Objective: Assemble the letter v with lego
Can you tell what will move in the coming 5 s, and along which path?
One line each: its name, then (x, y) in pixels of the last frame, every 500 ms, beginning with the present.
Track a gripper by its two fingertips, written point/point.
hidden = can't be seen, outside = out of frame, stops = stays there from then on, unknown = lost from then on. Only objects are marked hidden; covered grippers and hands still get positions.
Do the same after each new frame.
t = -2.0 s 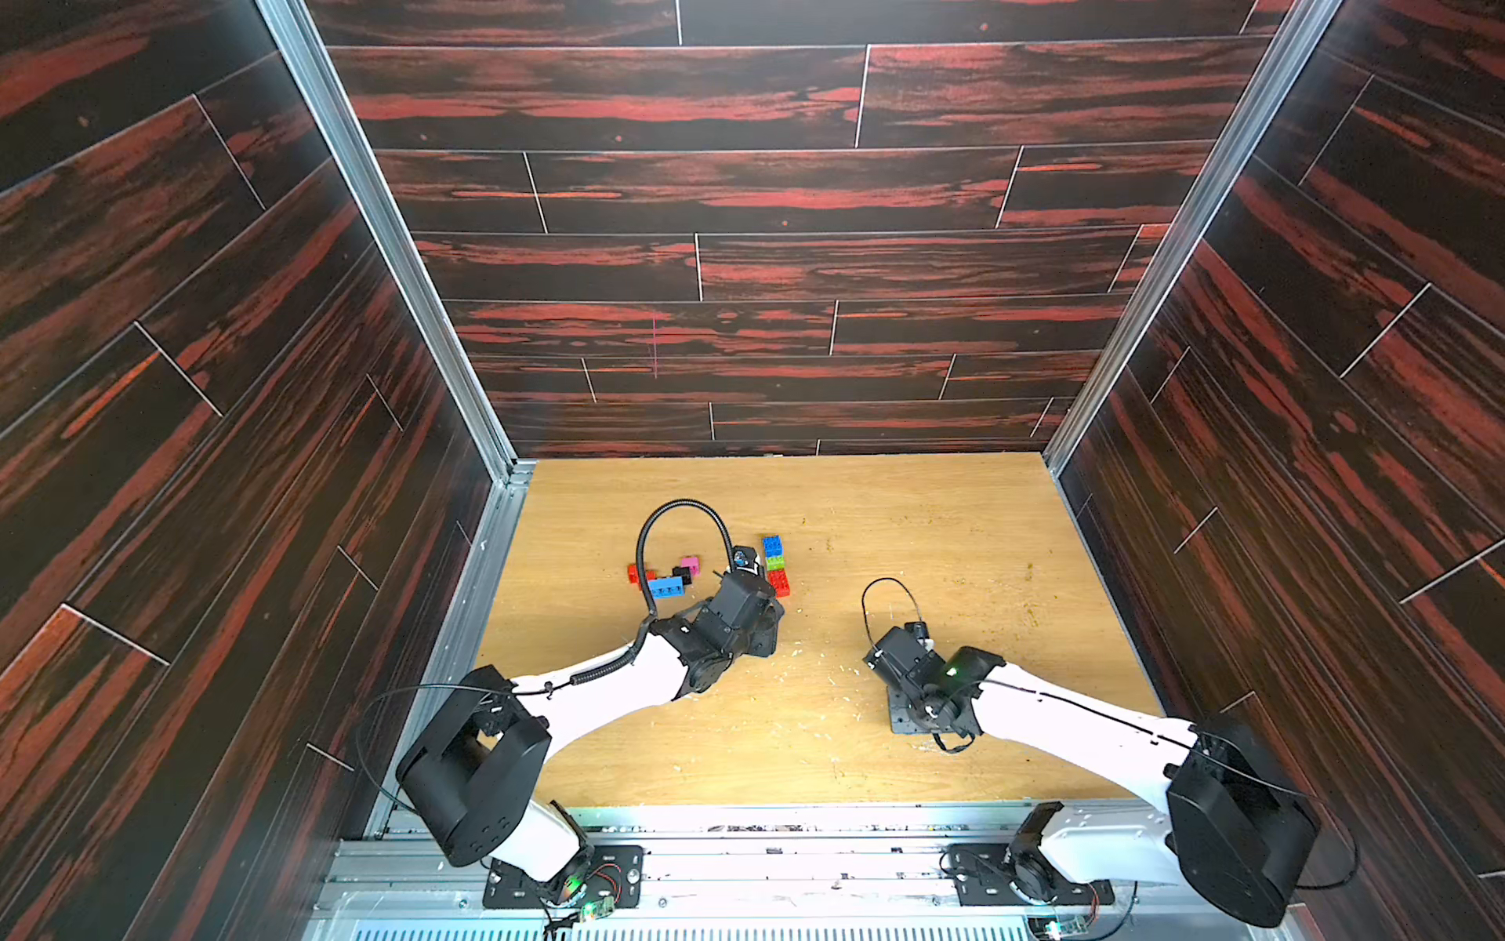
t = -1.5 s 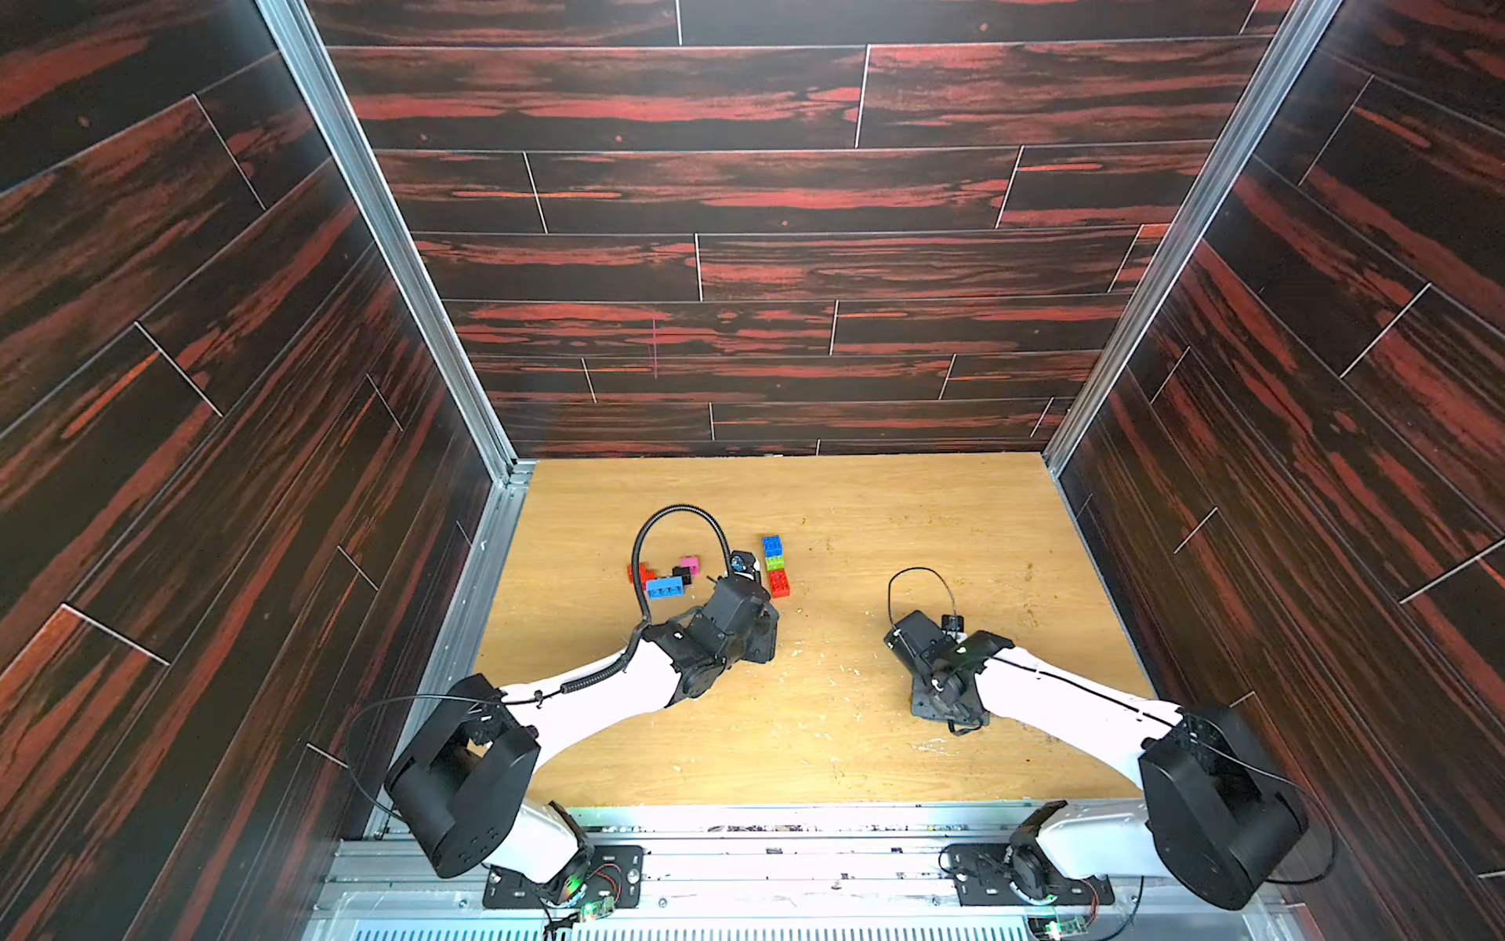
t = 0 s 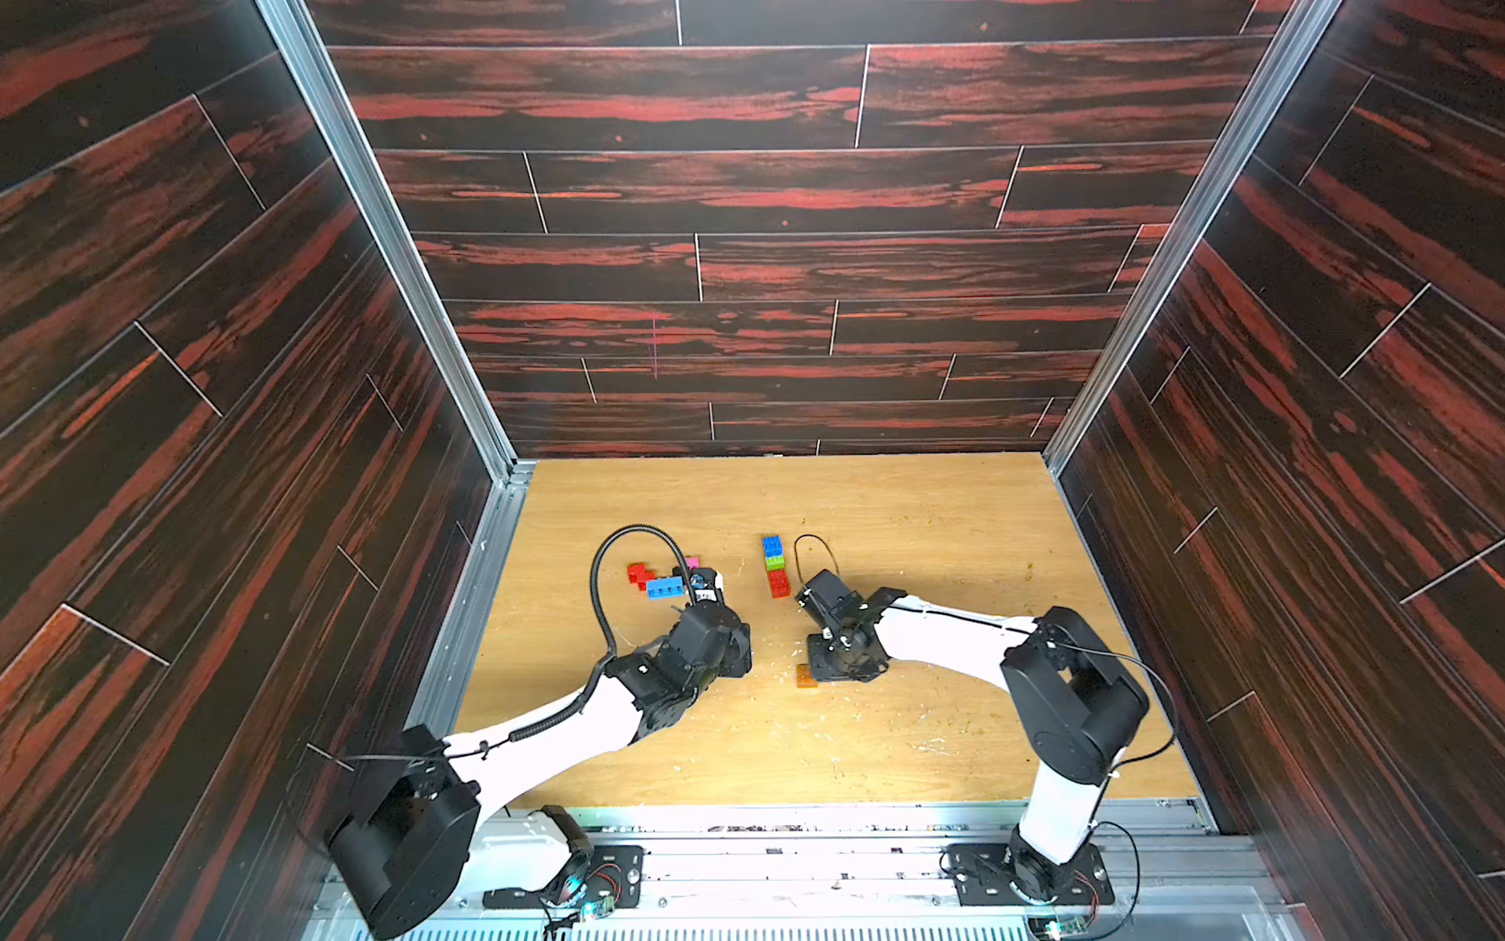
left gripper: (736, 656)/(750, 668) (722, 666)/(734, 680) (720, 673)/(731, 687) (724, 667)/(732, 691) (729, 662)/(733, 694) (734, 662)/(735, 701) (742, 670)/(738, 711) (751, 678)/(743, 721) (753, 692)/(741, 734) stops
right gripper: (809, 656)/(818, 680) (783, 635)/(795, 659) (809, 666)/(825, 696) (797, 668)/(815, 698) (785, 671)/(804, 700) stops

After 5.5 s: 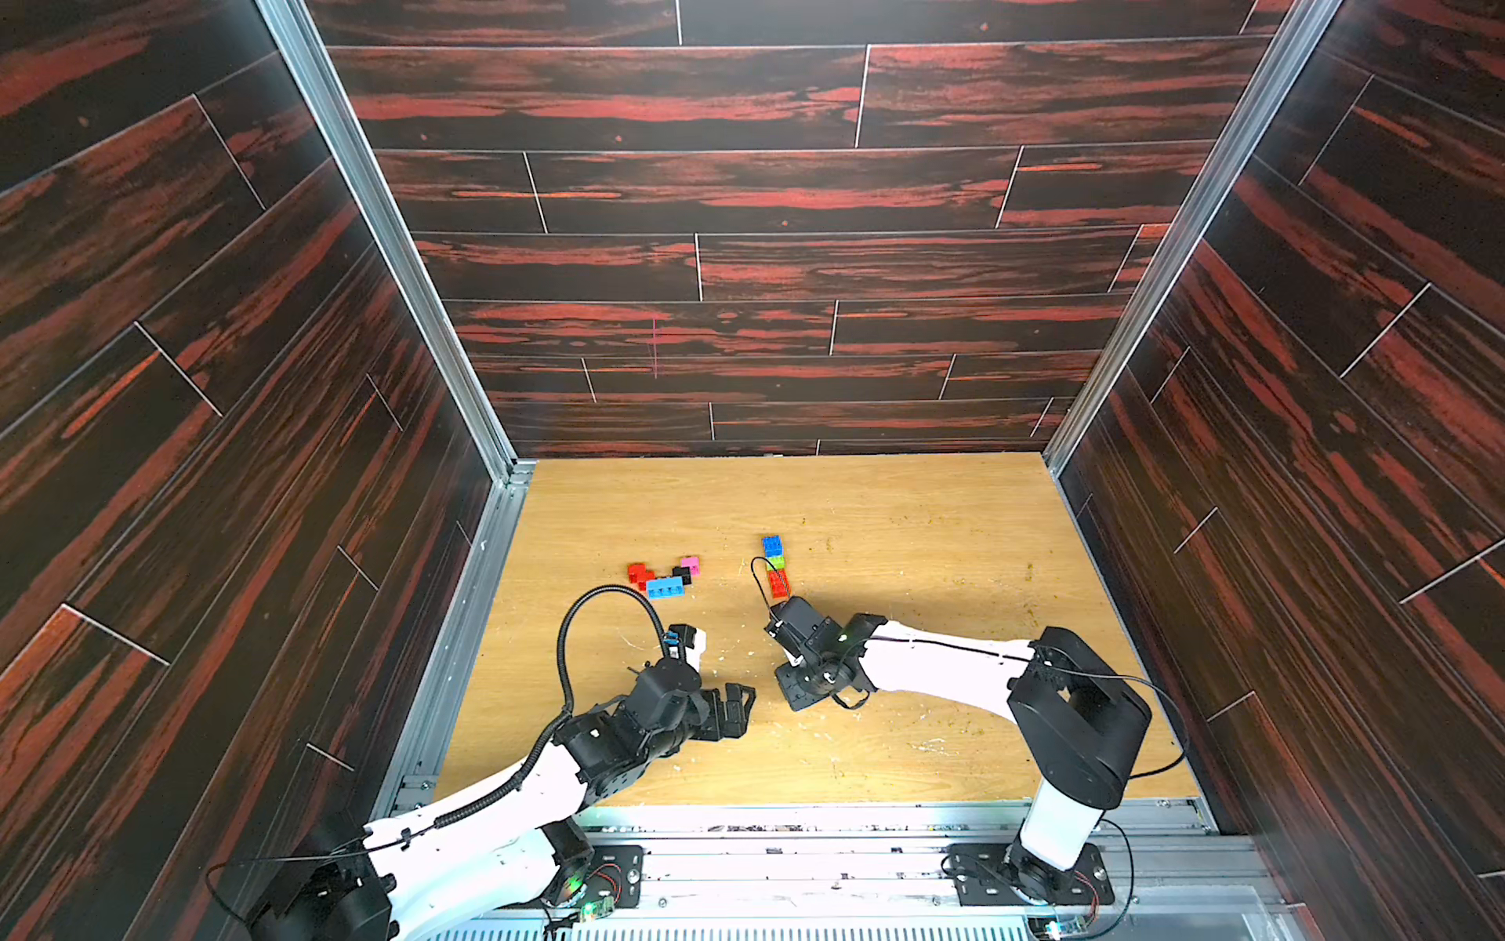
left gripper: (755, 689)/(743, 732) (754, 689)/(742, 732) (752, 689)/(741, 732) (750, 687)/(738, 732) (745, 682)/(736, 727) (743, 678)/(734, 725) (741, 678)/(734, 722) (741, 678)/(734, 722) (741, 677)/(734, 722) (741, 668)/(738, 713) (741, 648)/(746, 689)

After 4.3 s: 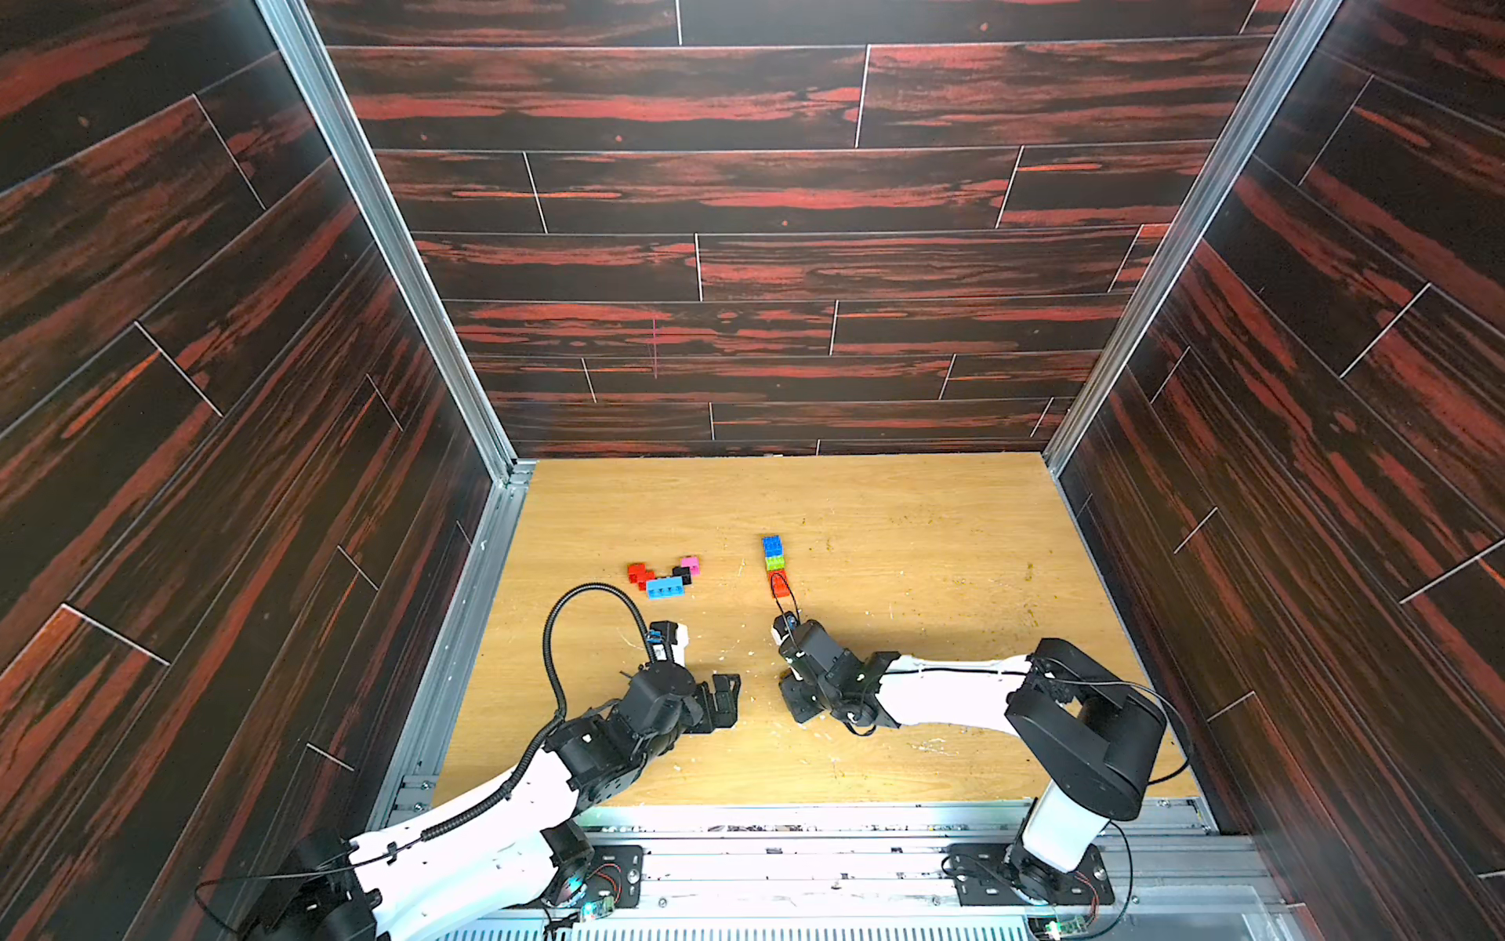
left gripper: (741, 675)/(734, 722) (741, 656)/(745, 699) (741, 635)/(748, 675) (712, 628)/(722, 670) (715, 630)/(725, 672) (718, 630)/(728, 673) (722, 630)/(732, 673) (734, 622)/(739, 662) (749, 612)/(747, 648) (759, 608)/(752, 643) (762, 609)/(755, 645)
right gripper: (781, 687)/(797, 720) (790, 680)/(804, 710) (755, 612)/(769, 642) (745, 598)/(757, 626) (754, 596)/(766, 623) (763, 598)/(775, 623) (778, 600)/(790, 626) (793, 583)/(806, 609) (794, 570)/(808, 595) stops

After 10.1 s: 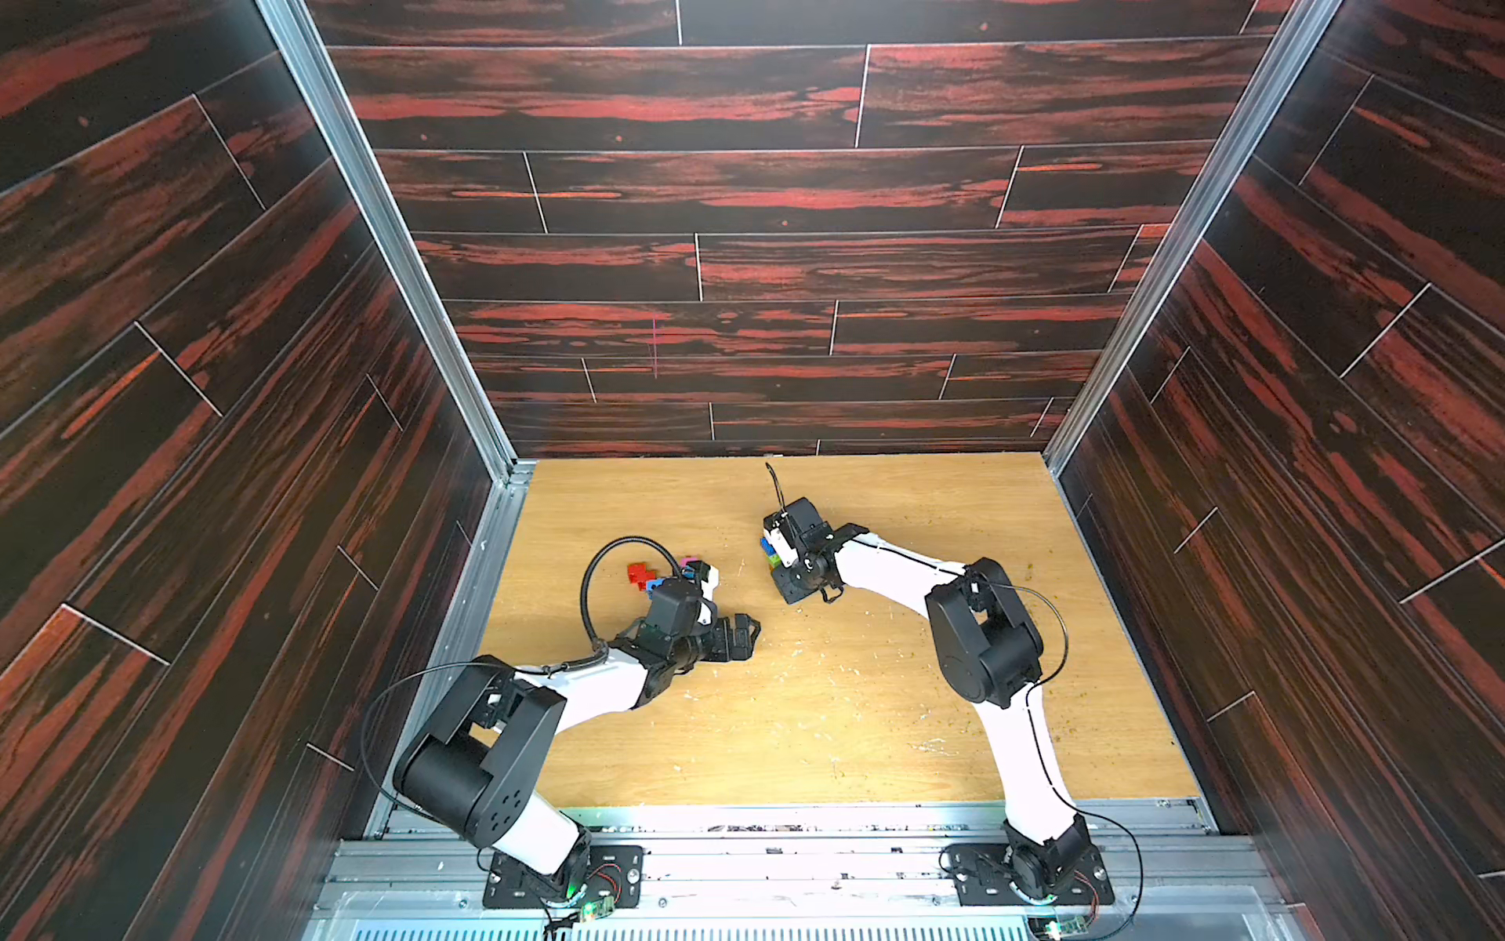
blue, green and red lego stack: (776, 560) (764, 576) (745, 604) (739, 604) (740, 598) (742, 594) (745, 592) (745, 590) hidden hidden hidden
left gripper: (757, 619)/(748, 656) (755, 614)/(745, 654) (743, 616)/(738, 656) (741, 622)/(734, 662) (741, 625)/(734, 665) (740, 627)/(734, 667) (743, 629)/(738, 668) (766, 619)/(761, 655) (784, 611)/(777, 646) (799, 596)/(796, 628) (806, 587)/(803, 618)
right gripper: (776, 579)/(790, 602) (769, 588)/(781, 609) (755, 610)/(769, 629) (749, 608)/(765, 627) (748, 601)/(766, 618) (750, 588)/(765, 607) (758, 571)/(771, 594) (776, 556)/(791, 580) (797, 545)/(808, 575) (819, 538)/(823, 572) (842, 540)/(842, 579)

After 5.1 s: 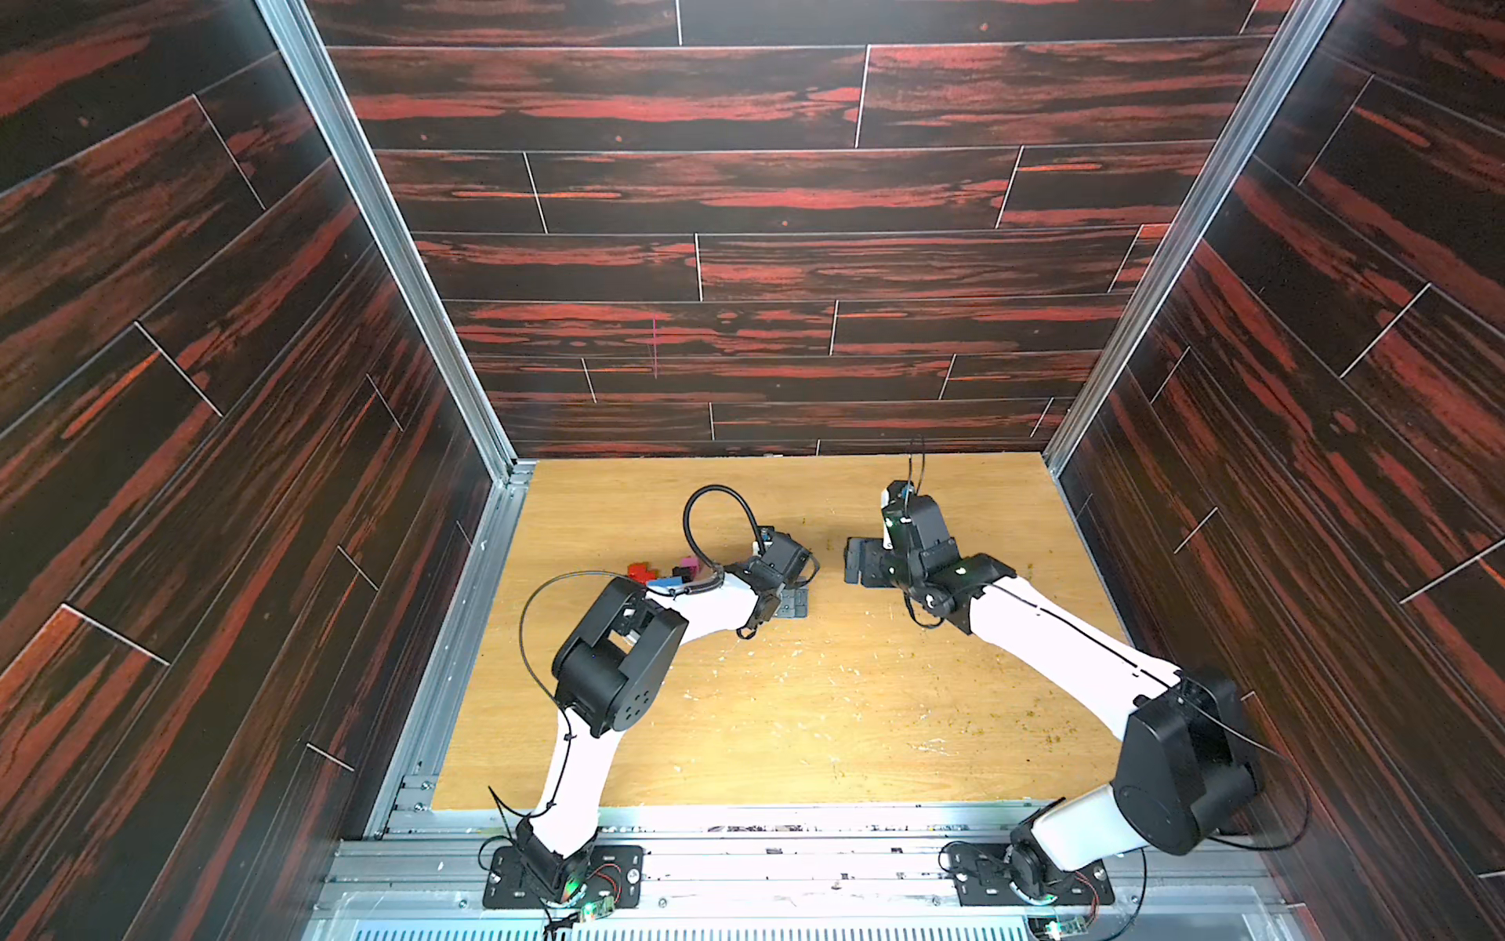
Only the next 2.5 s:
left gripper: (807, 586)/(804, 616) (803, 592)/(802, 624) (621, 576)/(710, 583) (538, 609)/(624, 593) (509, 616)/(590, 588) (524, 612)/(604, 588)
right gripper: (847, 541)/(847, 581) (890, 547)/(886, 585) (976, 576)/(967, 614) (981, 595)/(966, 634) (985, 583)/(969, 623) (983, 576)/(969, 619)

